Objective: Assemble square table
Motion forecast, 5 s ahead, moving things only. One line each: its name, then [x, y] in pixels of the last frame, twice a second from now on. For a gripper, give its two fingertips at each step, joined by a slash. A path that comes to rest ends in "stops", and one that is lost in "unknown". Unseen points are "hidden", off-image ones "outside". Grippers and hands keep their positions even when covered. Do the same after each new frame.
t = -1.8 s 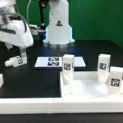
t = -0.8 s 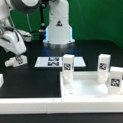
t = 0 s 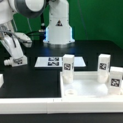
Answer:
white table leg with marker tags: [17, 61] [22, 62] [23, 64] [23, 67] stops
gripper: [14, 59]/[16, 61] [21, 59]/[19, 63] [22, 61]/[17, 64] [25, 64]/[18, 65] [25, 64]/[17, 66] [25, 54]/[14, 61] [25, 53]/[23, 61] [24, 53]/[33, 58] [25, 54]/[42, 56] [20, 58]/[39, 56] [19, 60]/[38, 58]

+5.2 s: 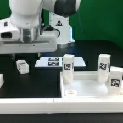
white table leg with marker tags: [23, 67] [23, 67] [23, 67] [23, 67] [23, 67] [21, 57] [28, 48] [42, 45] [50, 47] [57, 49] [57, 51]
gripper: [17, 60]/[36, 59] [17, 59]/[35, 58] [16, 60]/[34, 58] [14, 63]/[32, 64] [17, 64]/[28, 65] [18, 56]/[26, 56] [15, 50]/[24, 50] [35, 41]/[45, 41] [32, 45]/[42, 46] [49, 45]/[60, 46] [47, 47]/[57, 48]

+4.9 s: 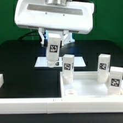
white table leg with marker tags: [53, 50] [73, 57] [74, 63] [76, 70] [74, 73] [73, 77] [72, 79] [72, 79] [72, 79] [71, 79] [70, 79]
gripper: [47, 46]/[57, 47] [67, 54]/[79, 54] [66, 56]/[77, 57] [68, 67]/[80, 67] [65, 72]/[77, 73] [65, 76]/[76, 76] [59, 76]/[82, 77] [60, 72]/[86, 72] [58, 75]/[84, 74] [65, 75]/[76, 76] [64, 75]/[73, 77]

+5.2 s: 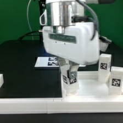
white table leg with marker tags: [70, 79] [71, 80] [72, 80] [73, 80] [72, 80] [70, 80] [72, 80] stops
gripper: [65, 74]/[71, 77] [67, 73]/[71, 77] [62, 71]/[84, 75] [62, 73]/[87, 75] [68, 73]/[78, 75] [68, 72]/[72, 75] [67, 71]/[77, 76] [62, 71]/[84, 76] [64, 73]/[87, 74] [69, 73]/[80, 75] [72, 73]/[77, 76]

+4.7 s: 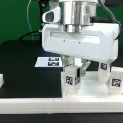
gripper: [70, 72]/[79, 75] [72, 73]/[75, 76] [64, 73]/[82, 78] [60, 74]/[84, 76] [65, 74]/[81, 75] [68, 74]/[77, 76] [73, 73]/[74, 76] [75, 73]/[76, 77] [74, 74]/[91, 79] [65, 74]/[91, 76] [70, 74]/[81, 76]

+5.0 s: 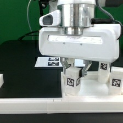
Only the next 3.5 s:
gripper: [70, 74]/[81, 76] [76, 74]/[80, 77] [77, 74]/[77, 77] [65, 71]/[80, 76] [62, 73]/[85, 75] [69, 73]/[84, 75] [77, 73]/[82, 76] [81, 75]/[79, 78]

